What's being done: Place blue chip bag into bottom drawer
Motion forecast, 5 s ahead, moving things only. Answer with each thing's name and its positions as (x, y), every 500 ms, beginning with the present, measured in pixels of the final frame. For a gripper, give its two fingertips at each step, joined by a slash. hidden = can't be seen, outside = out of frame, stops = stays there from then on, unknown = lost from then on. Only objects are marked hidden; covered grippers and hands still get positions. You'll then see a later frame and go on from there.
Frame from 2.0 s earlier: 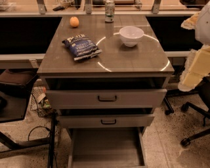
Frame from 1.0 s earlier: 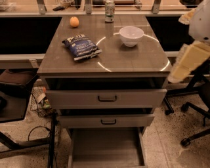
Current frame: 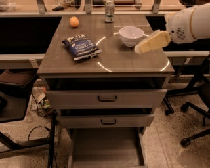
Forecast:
robot gripper: (137, 50)/(166, 17) (134, 38)/(165, 6) (127, 33)/(159, 4) (119, 32)/(151, 5) (110, 35)/(140, 10) (101, 38)/(128, 15) (92, 38)/(117, 17) (85, 37)/(110, 18) (82, 39)/(106, 20) (81, 43)/(104, 24) (76, 48)/(99, 30)

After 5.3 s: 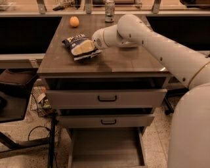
blue chip bag: (82, 47) (81, 47) (80, 46) (78, 45) (77, 45) (77, 45) (77, 45) (85, 38) (92, 37) (100, 45) (113, 73)
robot gripper: (73, 52)/(95, 33) (71, 54)/(92, 35) (71, 53)/(88, 38) (72, 50)/(82, 40) (72, 50)/(80, 41) (72, 50)/(80, 41) (72, 50)/(80, 41) (80, 42)/(89, 33) (88, 41)/(96, 32) (96, 49)/(104, 40) (111, 78)/(119, 66)

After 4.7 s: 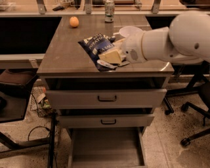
blue chip bag: (103, 52) (116, 80) (123, 102) (127, 113) (128, 127) (128, 142) (126, 155) (124, 154) (116, 151) (106, 148) (98, 146)
robot gripper: (99, 56)/(108, 46) (114, 85)/(121, 74) (122, 107)/(129, 96) (126, 117)/(132, 107) (127, 130)/(133, 122) (126, 145)/(133, 137) (125, 157)/(131, 151) (123, 156)/(129, 150) (115, 152)/(121, 146) (105, 147)/(111, 142) (97, 145)/(103, 140)

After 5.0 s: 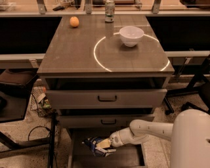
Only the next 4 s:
blue chip bag: (98, 146) (100, 147) (103, 149) (107, 152) (110, 155) (110, 154) stops
robot gripper: (97, 145)/(103, 140) (98, 146)/(104, 141) (101, 149)/(106, 144) (105, 152)/(110, 146) (107, 155)/(113, 150) (107, 154)/(112, 149) stops

